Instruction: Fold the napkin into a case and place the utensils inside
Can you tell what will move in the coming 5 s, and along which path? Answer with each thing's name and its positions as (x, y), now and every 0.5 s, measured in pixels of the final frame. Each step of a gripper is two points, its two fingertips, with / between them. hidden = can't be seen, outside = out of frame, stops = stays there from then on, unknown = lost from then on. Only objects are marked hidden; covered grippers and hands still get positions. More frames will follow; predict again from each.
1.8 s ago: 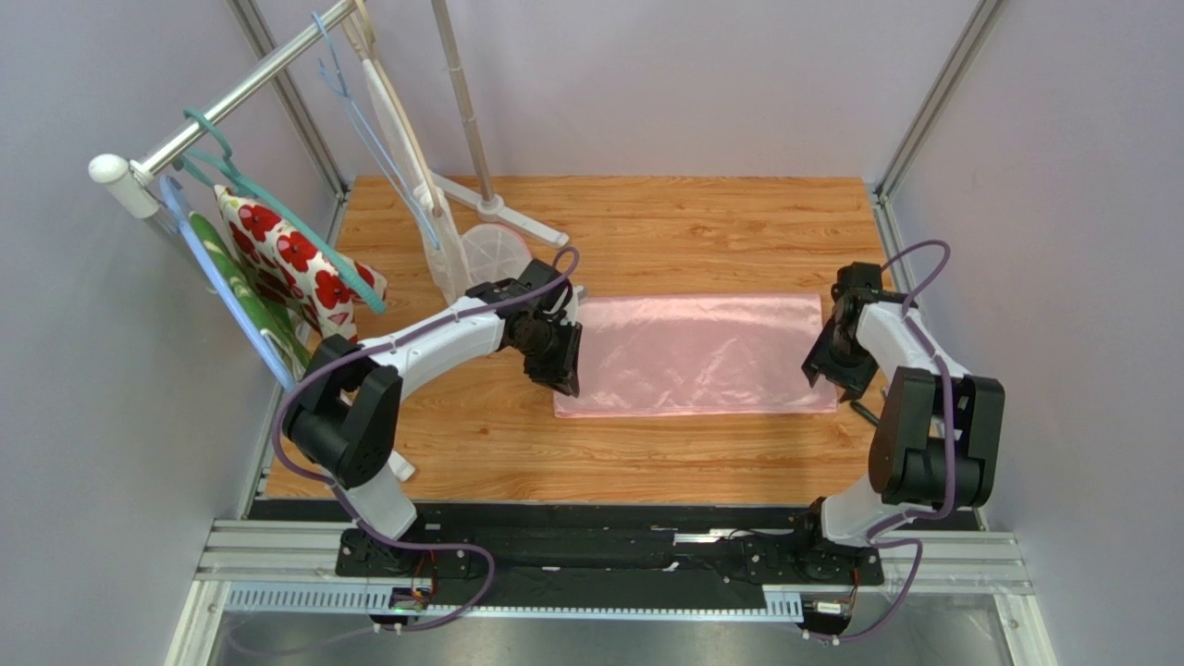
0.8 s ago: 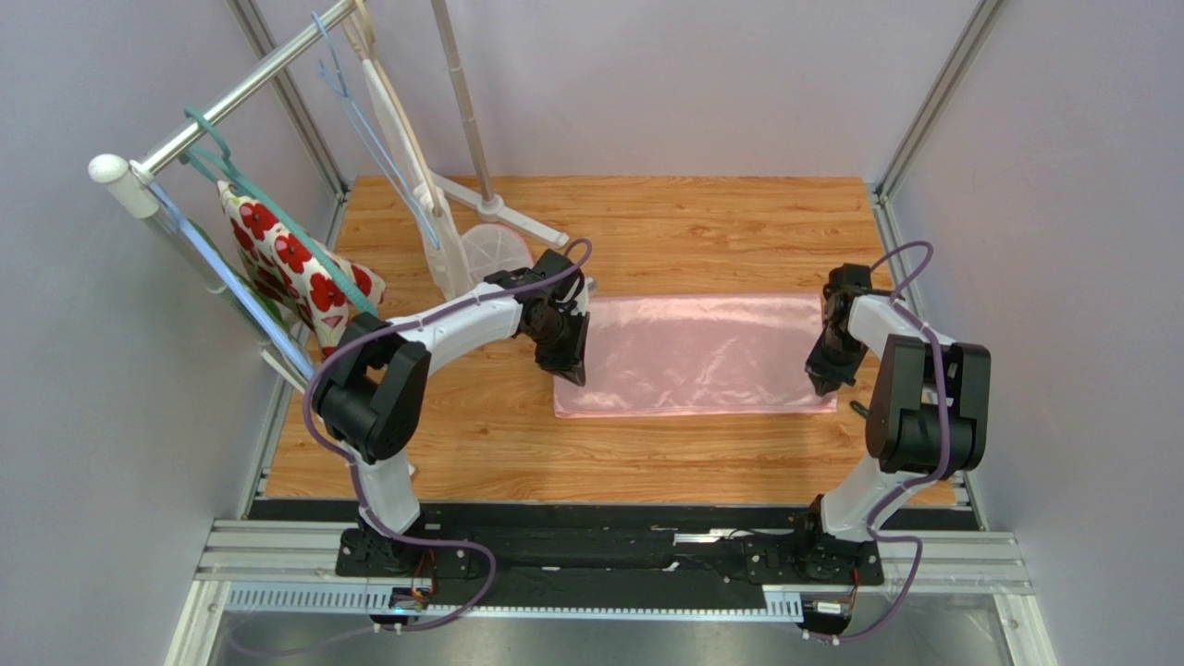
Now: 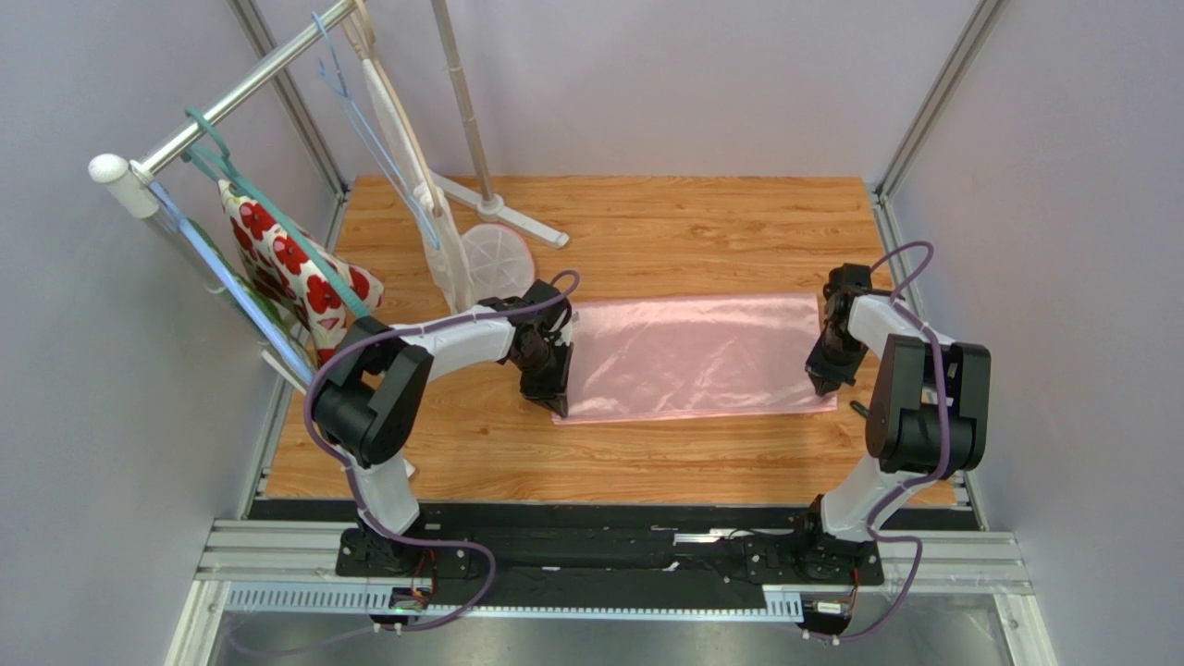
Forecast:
robot's left gripper: (565, 413)/(565, 413) (565, 413)/(566, 413) (631, 366)/(631, 366) (659, 383)/(659, 383) (670, 387)/(670, 387) (669, 405)/(669, 405) (669, 407)/(669, 407) (669, 407)/(669, 407) (663, 406)/(663, 406) (674, 308)/(674, 308) (655, 316)/(655, 316)
robot's right gripper: (821, 392)/(821, 392) (806, 374)/(823, 382) (745, 346)/(759, 352) (691, 396)/(691, 396) (683, 408)/(683, 408) (691, 365)/(701, 369) (681, 316)/(705, 334) (713, 297)/(730, 318) (743, 290)/(759, 313) (715, 283)/(730, 305) (670, 298)/(680, 316)

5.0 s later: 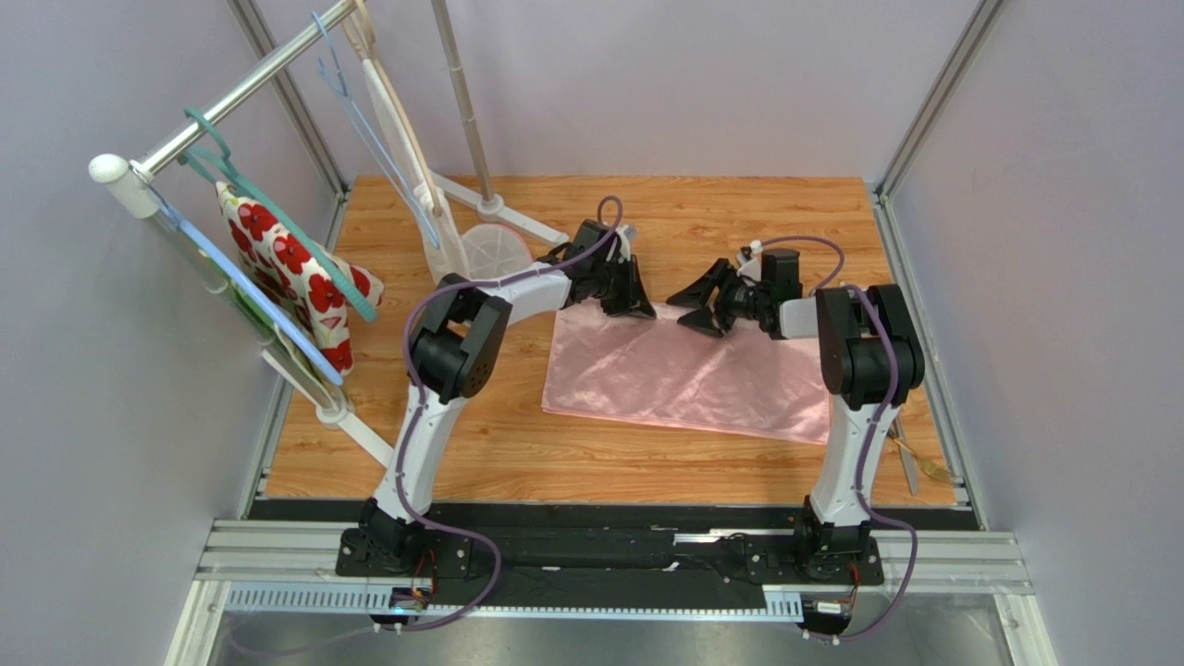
robot's left gripper: (653, 314)/(653, 314) (644, 307)/(644, 307) (629, 300)/(629, 300) (605, 289)/(605, 289) (572, 282)/(573, 281) (580, 280)/(585, 279) (634, 294)/(638, 294) (673, 349)/(675, 349) (662, 350)/(664, 349) (659, 350)/(662, 349) (664, 339)/(669, 338)
robot's right gripper: (671, 298)/(681, 317) (695, 283)/(703, 303) (694, 284)/(703, 303) (695, 285)/(705, 304) (710, 284)/(718, 304) (709, 282)/(722, 303) (745, 277)/(767, 300) (760, 289)/(776, 314) (777, 288)/(794, 312) (792, 289)/(818, 316) (792, 344)/(824, 365)

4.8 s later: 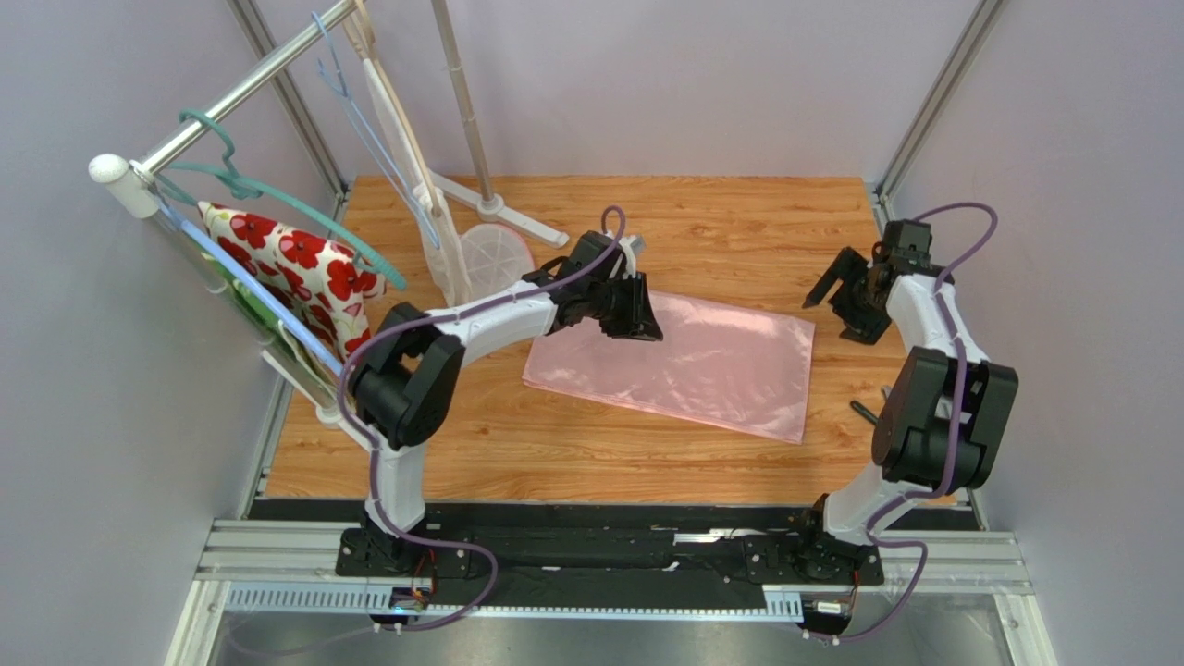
pink satin napkin: (672, 359) (672, 359) (672, 359) (671, 359) (670, 359) (670, 359) (670, 359) (666, 359) (666, 359) (695, 361) (709, 354)
robot's left gripper: (657, 338)/(662, 338) (672, 368)/(677, 368) (699, 369)/(701, 368) (686, 389)/(686, 389) (682, 391)/(682, 391) (679, 393)/(680, 393) (689, 358)/(690, 358) (686, 366)/(688, 366) (680, 371)/(682, 371) (685, 345)/(686, 345) (705, 353)/(706, 353)
robot's right gripper: (806, 307)/(840, 334) (795, 366)/(821, 379) (776, 307)/(811, 331) (764, 297)/(786, 323) (785, 291)/(801, 318) (800, 299)/(836, 326) (790, 384)/(815, 399) (782, 385)/(804, 396) (786, 382)/(786, 382) (820, 360)/(820, 360) (828, 341)/(828, 341)

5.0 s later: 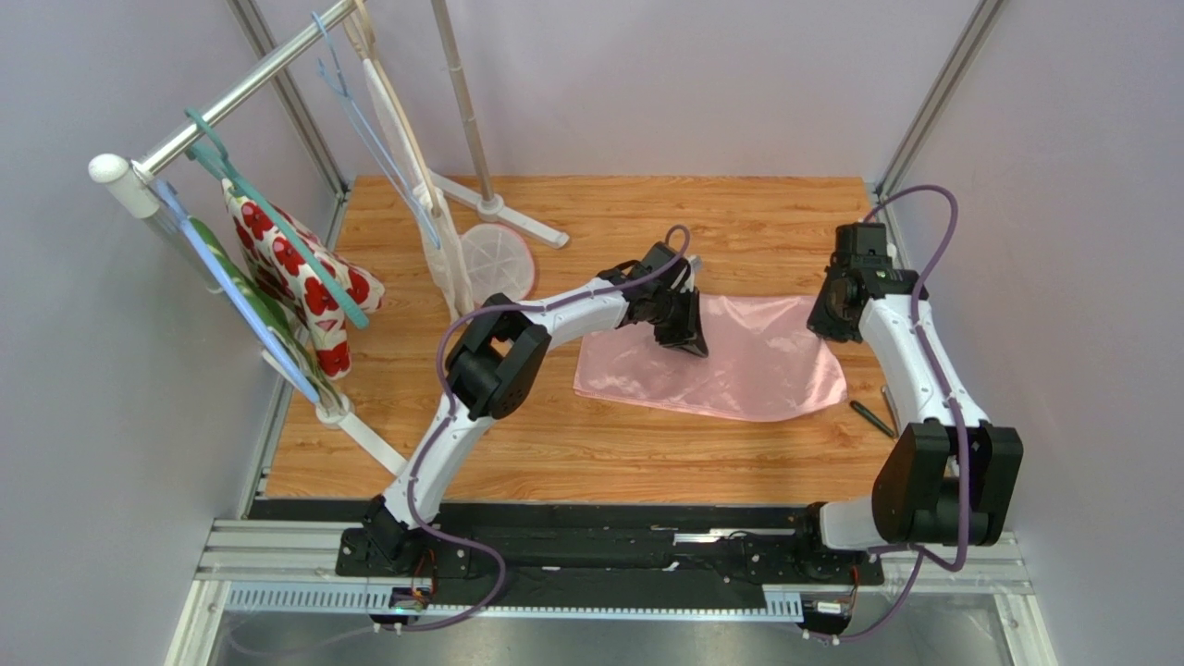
pink satin napkin: (710, 353) (677, 349) (661, 348) (651, 345) (646, 344) stops
robot's left gripper: (706, 354)/(707, 354) (616, 306)/(617, 306) (585, 369)/(585, 369) (583, 358)/(584, 358) (578, 376)/(579, 376) (572, 371)/(576, 370) (612, 339)/(615, 338) (639, 351)/(640, 351) (601, 365)/(601, 365) (562, 326)/(563, 326) (580, 377)/(580, 377)
robot's right gripper: (821, 335)/(821, 335) (741, 309)/(742, 309) (667, 313)/(667, 313) (625, 317)/(625, 317) (608, 328)/(608, 328) (587, 314)/(617, 326) (660, 362)/(673, 366) (670, 375)/(670, 375) (668, 377)/(668, 377) (669, 375)/(669, 375) (674, 373)/(679, 375)

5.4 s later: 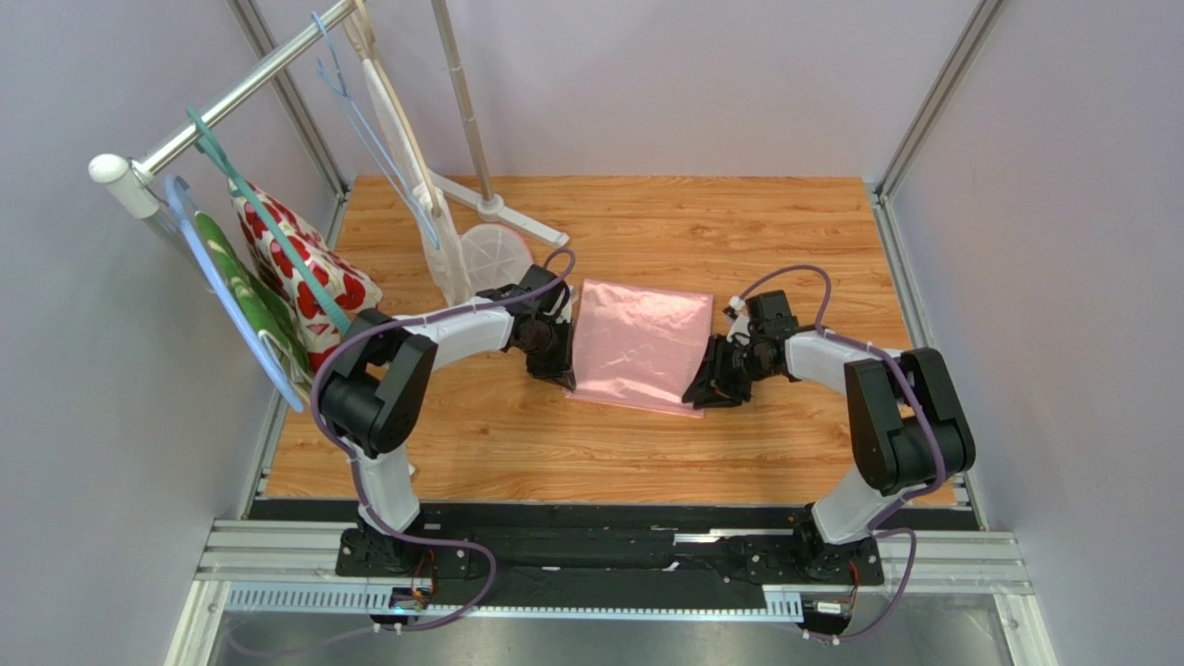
pink satin napkin: (640, 348) (638, 350) (638, 350) (638, 348) (639, 342) (639, 338) (635, 337) (635, 332) (635, 333) (627, 329) (625, 327)
robot's left gripper: (572, 385)/(572, 385) (597, 339)/(598, 339) (628, 292)/(630, 291) (615, 283)/(620, 281) (612, 258)/(619, 257) (620, 266)/(624, 265) (599, 266)/(612, 255) (606, 259)/(622, 253) (623, 261)/(635, 255) (605, 270)/(614, 260) (604, 269)/(614, 260)
robot's right gripper: (685, 398)/(695, 403) (677, 327)/(704, 340) (652, 279)/(676, 299) (644, 278)/(663, 299) (649, 268)/(667, 289) (648, 267)/(665, 288) (648, 267)/(664, 287) (646, 260)/(663, 280) (645, 264)/(662, 284) (640, 263)/(658, 283) (605, 249)/(622, 268)

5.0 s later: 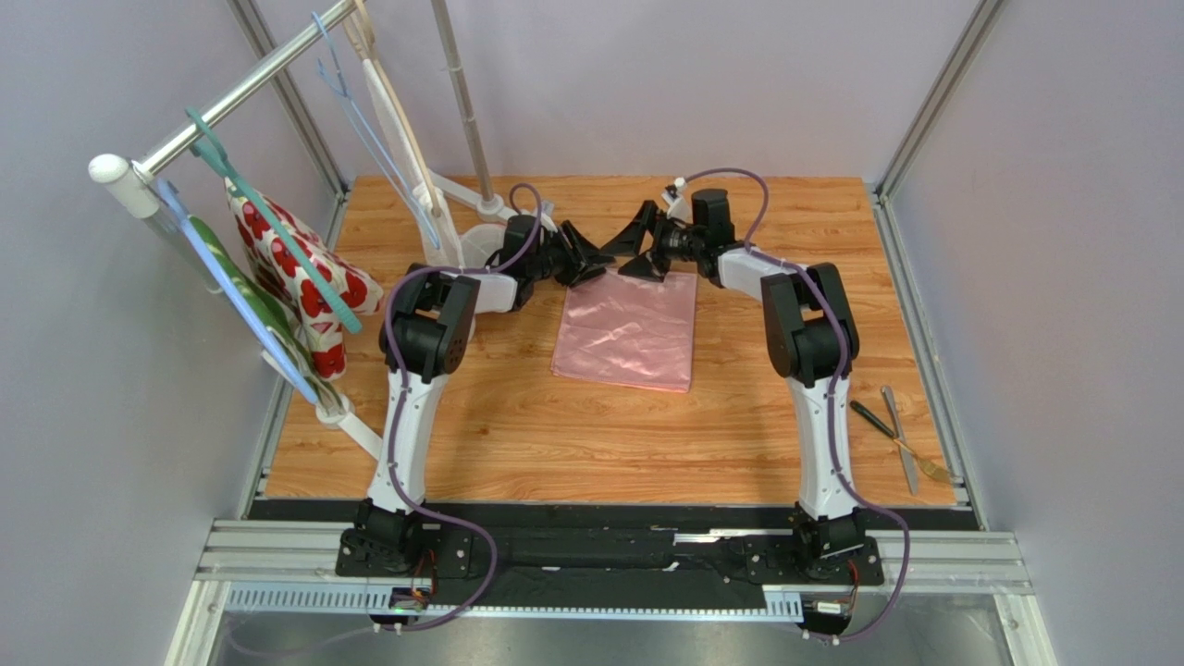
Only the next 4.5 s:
pink satin napkin: (625, 327) (634, 326) (636, 324) (635, 322) (635, 319) (633, 321) (631, 325) (632, 330) (637, 350) (642, 364)
robot's left gripper: (604, 269)/(614, 260) (605, 269)/(615, 258) (604, 267)/(614, 257) (619, 250)/(632, 244) (668, 265)/(672, 262) (660, 270)/(664, 267) (668, 278)/(673, 275) (688, 291)/(692, 288) (685, 288)/(689, 285) (686, 274)/(693, 270)
robot's right gripper: (605, 249)/(622, 268) (636, 247)/(649, 268) (668, 235)/(678, 259) (710, 226)/(722, 253) (681, 248)/(693, 272) (679, 280)/(689, 304) (685, 307)/(700, 329) (665, 325)/(678, 346) (669, 352)/(682, 372) (676, 365)/(693, 386)

